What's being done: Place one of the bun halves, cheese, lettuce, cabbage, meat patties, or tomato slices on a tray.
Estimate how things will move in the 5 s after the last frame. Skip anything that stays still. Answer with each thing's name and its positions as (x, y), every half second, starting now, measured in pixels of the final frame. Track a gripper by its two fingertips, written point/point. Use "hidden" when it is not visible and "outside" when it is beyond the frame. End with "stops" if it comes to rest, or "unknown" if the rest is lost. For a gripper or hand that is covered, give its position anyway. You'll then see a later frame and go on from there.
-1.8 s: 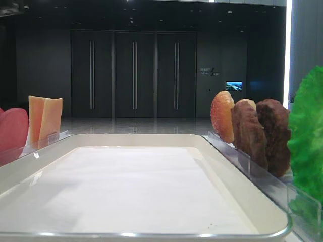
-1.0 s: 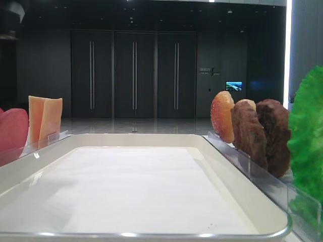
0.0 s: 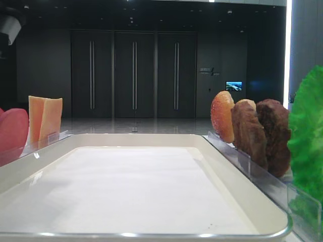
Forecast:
toasted bun half: hidden hidden (0, 66) (4, 59) (12, 57) (35, 88) (66, 97) (96, 107) (112, 129) (116, 140) (112, 152)
robot's left gripper: outside outside outside outside outside/(1, 56) (38, 74)/(49, 64) (98, 70)/(105, 57) (101, 100)/(109, 88) (111, 136)/(117, 124) (116, 139)/(123, 127) (109, 153)/(127, 120)

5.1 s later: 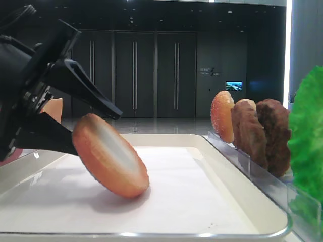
toasted bun half: (111, 156) (108, 159) (105, 163) (101, 166) (98, 169) (98, 169) (97, 168) (93, 175) (92, 179) (90, 192) (90, 192)
red tomato slice: (9, 138) (7, 139) (5, 139) (3, 139) stops
robot's left gripper: (106, 157)/(126, 123) (98, 169)/(120, 134) (97, 170)/(120, 134) (91, 175)/(116, 140) (83, 177)/(110, 143) (82, 173)/(109, 139) (74, 175)/(103, 141) (56, 184)/(89, 152) (44, 167)/(79, 140) (38, 139)/(72, 115) outside

